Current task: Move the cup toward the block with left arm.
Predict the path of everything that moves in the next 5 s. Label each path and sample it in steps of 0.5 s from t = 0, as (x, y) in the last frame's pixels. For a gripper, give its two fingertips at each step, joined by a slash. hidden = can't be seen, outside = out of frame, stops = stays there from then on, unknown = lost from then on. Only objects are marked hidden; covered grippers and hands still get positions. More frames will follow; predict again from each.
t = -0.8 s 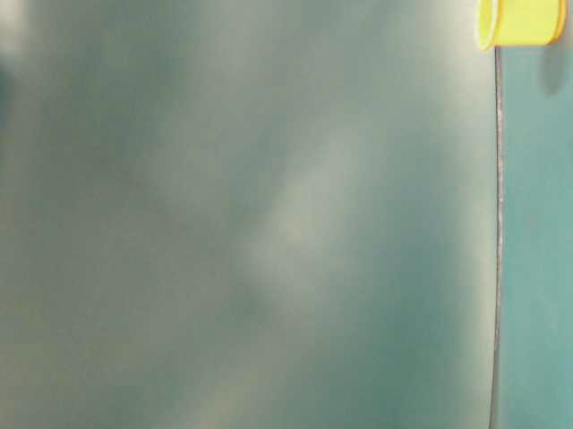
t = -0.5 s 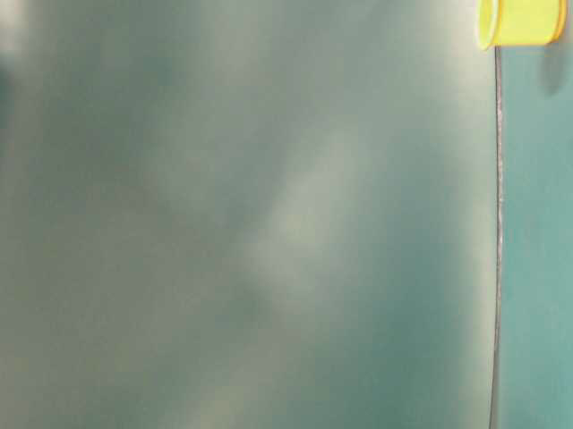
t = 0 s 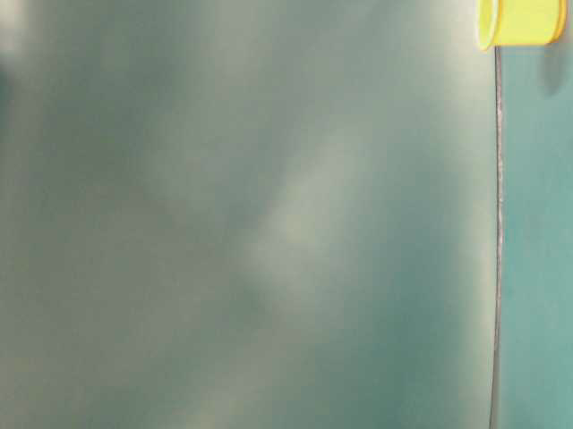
yellow-orange plastic cup: (523, 18) (523, 18) (523, 18) (523, 18) (523, 18) (521, 18) (518, 18) (521, 9) (521, 3) (519, 4) (462, 41)
black robot gripper: outside (280, 363)/(260, 360) (350, 225)/(334, 240) (421, 85)/(409, 120) (480, 1)/(470, 43) (502, 0)/(491, 44) (532, 23)/(517, 66) (535, 6)/(523, 34) (534, 0)/(523, 4) (540, 0)/(530, 1) (479, 15)/(474, 34)

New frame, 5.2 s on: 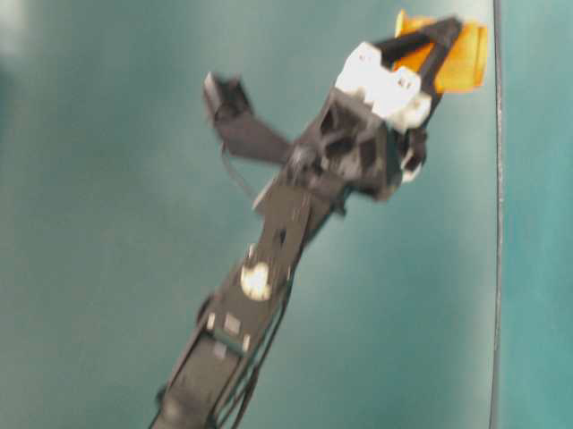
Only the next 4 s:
yellow-orange plastic cup: (441, 55) (469, 73) (467, 40) (488, 14) (488, 19) (498, 27) (493, 25) (505, 37) (503, 37)
black robot gripper: (457, 21)/(454, 46) (495, 37)/(480, 59) (499, 2)/(480, 28) (519, 0)/(499, 3) (520, 0)/(500, 8) (532, 0)/(511, 16) (527, 0)/(506, 13) (543, 0)/(520, 26) (540, 0)/(517, 25)

